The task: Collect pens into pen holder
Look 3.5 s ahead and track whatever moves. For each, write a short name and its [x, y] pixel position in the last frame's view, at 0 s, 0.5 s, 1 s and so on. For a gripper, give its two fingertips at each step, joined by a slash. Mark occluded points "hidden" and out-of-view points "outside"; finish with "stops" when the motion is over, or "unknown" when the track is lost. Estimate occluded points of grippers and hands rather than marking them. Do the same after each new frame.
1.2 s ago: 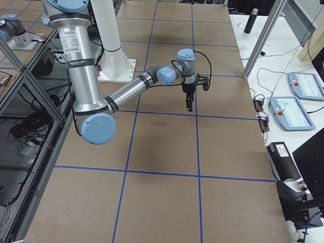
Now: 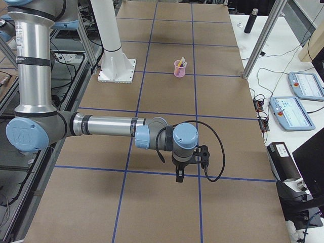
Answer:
robot's right gripper: [180, 159]/[179, 177] [177, 161]/[176, 179] [179, 155]/[178, 174] [182, 148]/[180, 166] stops

